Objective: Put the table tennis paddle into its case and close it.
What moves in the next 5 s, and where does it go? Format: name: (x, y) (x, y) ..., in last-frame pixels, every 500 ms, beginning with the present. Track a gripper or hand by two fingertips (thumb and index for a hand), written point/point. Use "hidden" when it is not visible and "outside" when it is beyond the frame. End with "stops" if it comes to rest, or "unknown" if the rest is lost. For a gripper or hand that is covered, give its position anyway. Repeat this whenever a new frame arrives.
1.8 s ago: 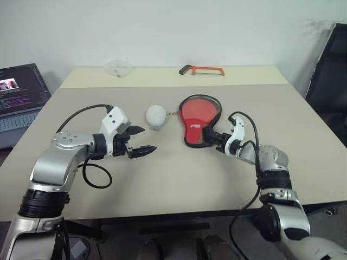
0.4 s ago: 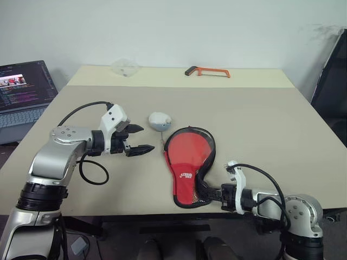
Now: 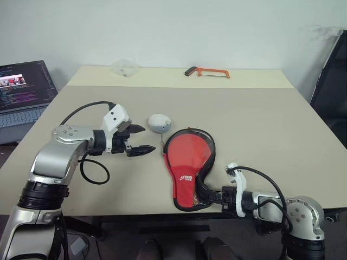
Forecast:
red and black paddle case with paddle: (190, 167) (195, 169) (196, 169) (196, 169) (195, 169) (195, 168) (196, 169) (196, 169) (197, 169) (194, 169) (193, 169)
white and blue plush keychain: (159, 123) (165, 123) (167, 122) (167, 122) (166, 122) (165, 122) (171, 117) (182, 107) (192, 97) (199, 110) (203, 120)
white handheld controller: hidden hidden hidden hidden hidden hidden hidden hidden (27, 88) (5, 112) hidden
left gripper: (156, 147)/(145, 129) (159, 146)/(149, 127) (178, 147)/(167, 130) (178, 128)/(164, 115) (174, 119)/(160, 109) (175, 124)/(164, 117) (177, 120)/(172, 115) (183, 108)/(184, 106) (189, 96)/(196, 97) (194, 104)/(204, 106) (193, 122)/(200, 116)
right gripper: (198, 196)/(199, 190) (214, 203)/(221, 191) (216, 173)/(228, 160) (193, 147)/(207, 136) (183, 146)/(196, 136) (183, 149)/(195, 139) (181, 151)/(193, 141) (180, 154)/(191, 143) (178, 156)/(189, 146) (175, 159)/(186, 148) (172, 160)/(184, 149)
human hand: outside outside outside outside outside outside outside outside (38, 99)/(33, 71) (22, 110)/(9, 95) outside

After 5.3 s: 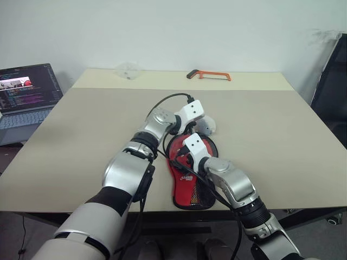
red and black paddle case with paddle: (192, 170) (193, 170) (194, 170) (195, 170) (196, 169) (196, 169) (197, 169) (200, 170) (203, 171) (207, 171) (209, 171)
white and blue plush keychain: (205, 125) (206, 124) (207, 124) (209, 123) (209, 124) (211, 124) (217, 123) (226, 122) (237, 126) (257, 138) (265, 162)
white handheld controller: hidden hidden hidden hidden hidden hidden hidden hidden (8, 146) (5, 175) hidden
left gripper: (193, 133)/(197, 122) (193, 140)/(194, 123) (199, 147)/(192, 133) (205, 154)/(190, 142) (206, 156)/(191, 144) (206, 156)/(191, 144) (208, 157)/(193, 144) (210, 158)/(196, 145) (213, 160)/(198, 147) (216, 162)/(201, 148) (217, 162)/(202, 149)
right gripper: (171, 161)/(183, 149) (183, 145)/(194, 132) (199, 124)/(209, 111) (210, 110)/(220, 97) (201, 116)/(214, 107) (202, 121)/(212, 115) (210, 122)/(217, 117) (218, 122)/(224, 116) (229, 127)/(235, 119) (252, 142)/(256, 132) (262, 165)/(269, 155)
human hand: outside outside outside outside outside outside outside (14, 138)/(6, 135) (33, 155)/(18, 152) (30, 186)/(13, 183) outside

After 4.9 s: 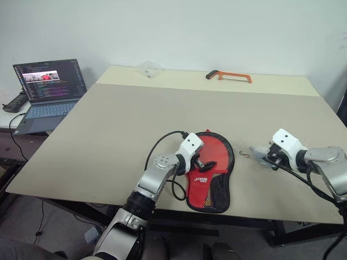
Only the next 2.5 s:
white and blue plush keychain: (266, 157) (261, 183) (256, 208) (254, 207) (254, 206) (262, 200)
left gripper: (217, 162)/(202, 148) (218, 163)/(203, 149) (219, 164)/(204, 150) (218, 165)/(204, 151) (218, 166)/(204, 152) (168, 160)/(160, 142)
right gripper: (263, 159)/(269, 149) (259, 188)/(265, 176) (255, 215)/(260, 201) (254, 214)/(258, 198) (253, 216)/(255, 193) (263, 190)/(265, 167)

